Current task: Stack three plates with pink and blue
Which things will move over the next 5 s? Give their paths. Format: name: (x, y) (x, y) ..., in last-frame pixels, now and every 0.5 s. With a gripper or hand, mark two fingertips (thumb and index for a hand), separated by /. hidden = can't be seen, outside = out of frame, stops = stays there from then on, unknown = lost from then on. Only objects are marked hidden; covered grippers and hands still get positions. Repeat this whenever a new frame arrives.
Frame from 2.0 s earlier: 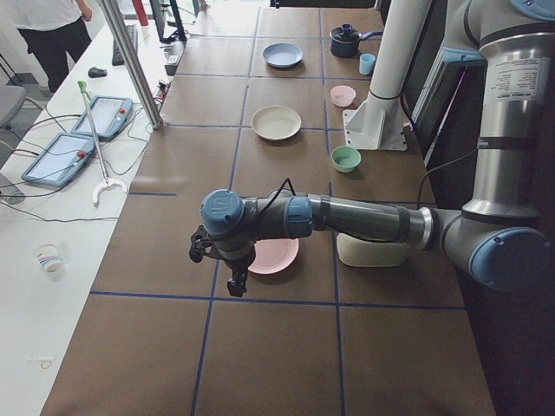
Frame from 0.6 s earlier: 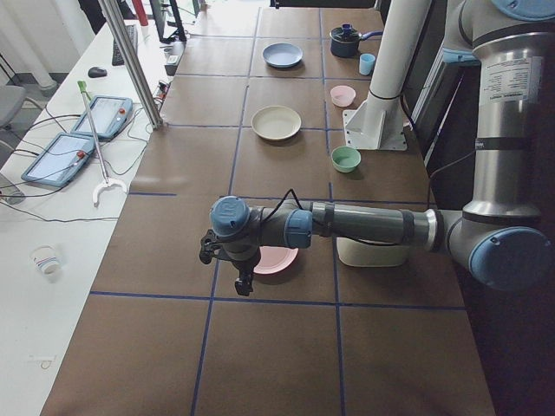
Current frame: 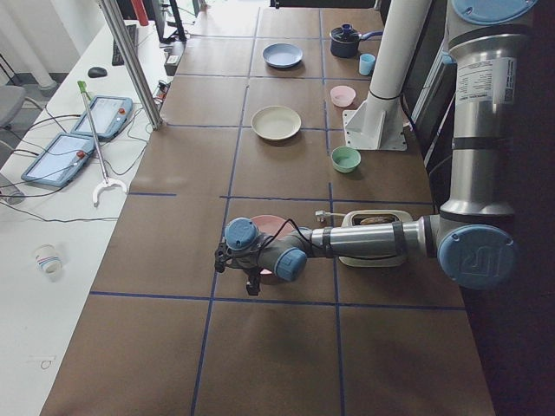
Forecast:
pink plate: (267, 244) (267, 242) (268, 227) (272, 185) (275, 144) (277, 121) stops
blue plate: (283, 55) (283, 55) (283, 55) (283, 55) (283, 55) (283, 55) (283, 55) (283, 55) (280, 58) (275, 65) (269, 72)
left gripper: (252, 295)/(253, 289) (257, 287)/(258, 282) (256, 264)/(257, 260) (262, 215)/(262, 211) (267, 165)/(267, 162) (269, 138)/(269, 134) stops
right gripper: outside outside outside outside outside (277, 11)/(277, 9) (278, 20)/(278, 18) (279, 37)/(279, 34) (278, 48)/(278, 45) (275, 55)/(275, 52) (272, 61)/(272, 59)

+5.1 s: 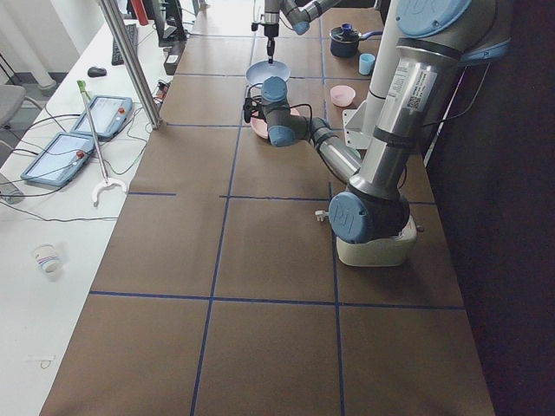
blue plate: (268, 74) (271, 90) (273, 106) (276, 120) stops
left gripper: (268, 140)/(268, 136) (268, 144)/(268, 139) (267, 148)/(268, 143) (264, 156)/(265, 151) (243, 191)/(244, 186) (228, 224)/(230, 220) (222, 255)/(224, 251) (225, 270)/(227, 266) (231, 279)/(233, 274) (236, 283)/(237, 277) (237, 281)/(239, 275)
right gripper: (271, 63)/(271, 61) (274, 75)/(274, 72) (277, 88)/(277, 84) (279, 93)/(279, 88) (271, 56)/(271, 53) (267, 35)/(267, 32) outside outside outside outside outside
hand on the left: outside outside outside outside outside (25, 18)/(22, 23) outside outside outside (33, 68)/(29, 74) (64, 77)/(62, 86)

